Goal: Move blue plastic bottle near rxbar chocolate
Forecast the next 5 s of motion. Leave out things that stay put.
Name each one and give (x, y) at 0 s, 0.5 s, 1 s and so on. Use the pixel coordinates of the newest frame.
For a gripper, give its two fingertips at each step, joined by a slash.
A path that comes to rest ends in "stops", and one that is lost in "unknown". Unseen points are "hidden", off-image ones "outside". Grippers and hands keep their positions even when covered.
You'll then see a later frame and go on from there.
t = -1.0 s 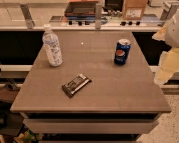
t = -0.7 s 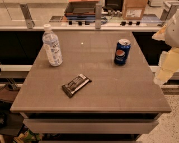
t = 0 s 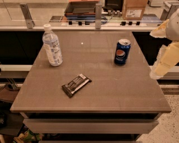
robot gripper: (153, 76)/(151, 34) (140, 66)/(142, 28) (116, 59)/(128, 24) (97, 55)/(116, 22) (96, 55)/(116, 21) (80, 64)/(104, 34) (63, 71)/(92, 44) (53, 73)/(82, 48) (51, 69)/(77, 47) (53, 66)/(77, 46) (52, 65)/(77, 46)

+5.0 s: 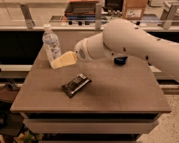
clear plastic water bottle: (53, 46) (53, 46) (53, 46) (52, 46) (52, 46) (51, 44) (52, 42) (55, 41) (62, 40) (69, 42) (74, 45)
robot gripper: (52, 65)/(77, 46) (50, 63)/(73, 45) (46, 59)/(68, 43) (41, 56)/(62, 42) (39, 55)/(58, 42) (41, 52)/(49, 45) (43, 50)/(48, 44) (47, 49)/(52, 43) (55, 48)/(59, 42) (62, 50)/(66, 43) (66, 53)/(70, 47)

